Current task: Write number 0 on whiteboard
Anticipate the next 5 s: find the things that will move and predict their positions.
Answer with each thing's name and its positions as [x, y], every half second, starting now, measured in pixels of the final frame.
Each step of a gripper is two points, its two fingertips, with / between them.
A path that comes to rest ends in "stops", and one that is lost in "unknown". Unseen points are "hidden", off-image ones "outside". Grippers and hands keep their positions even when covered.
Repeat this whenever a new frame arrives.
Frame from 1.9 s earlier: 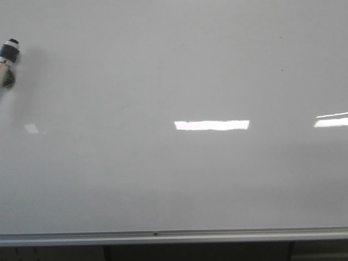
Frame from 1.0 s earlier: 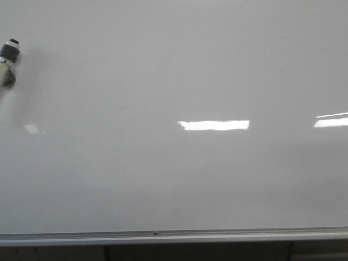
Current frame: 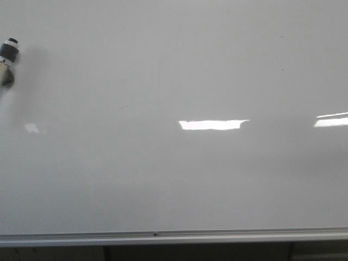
white marker with taped magnet: [7, 66] [7, 66] [7, 66] [7, 66] [7, 66] [7, 68] [14, 81] [88, 114] [133, 110] [135, 108] [136, 106]
robot's left gripper: outside outside outside outside outside/[17, 99] outside/[23, 104] [4, 104]/[10, 105] [70, 144]/[75, 146] [117, 151]/[118, 151] stops
robot's right gripper: outside outside outside outside outside outside outside outside outside [192, 12]/[216, 55] [155, 45]/[174, 73]

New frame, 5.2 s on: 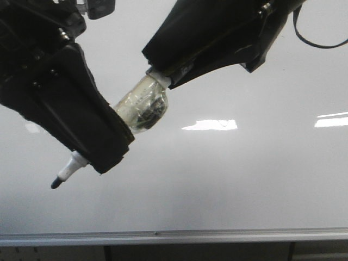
white marker with taped magnet: [135, 105] [173, 103] [256, 66] [291, 8] [279, 9] [266, 11] [264, 19] [295, 33] [293, 18] [258, 16] [234, 25]
robot's left gripper: [118, 149]/[119, 148] [127, 142]/[131, 135] [131, 136]/[141, 127] [136, 132]/[136, 132] [136, 132]/[136, 132] stops
robot's right gripper: [160, 52]/[170, 68] [165, 53]/[174, 67] [297, 25]/[307, 30] outside outside outside outside [286, 3]/[297, 2] outside outside outside

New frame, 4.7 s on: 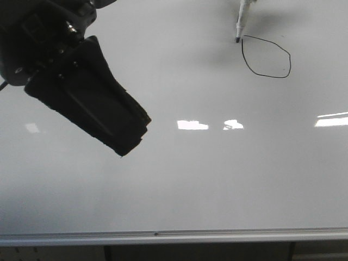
white marker with taped magnet: [244, 15] [227, 32] [211, 48] [191, 48] [170, 43] [116, 51] [59, 64] [1, 54] [5, 65] stops
robot's left gripper: [138, 130]/[138, 130] [143, 125]/[143, 125] [157, 109]/[174, 85] [180, 80]/[193, 48] [181, 74]/[184, 68] [136, 118]/[139, 118] [18, 96]/[24, 94] outside [1, 111]/[10, 108] outside/[15, 108] outside

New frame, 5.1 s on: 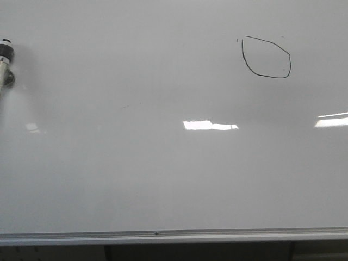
white marker with taped magnet: [5, 66] [4, 80] stops

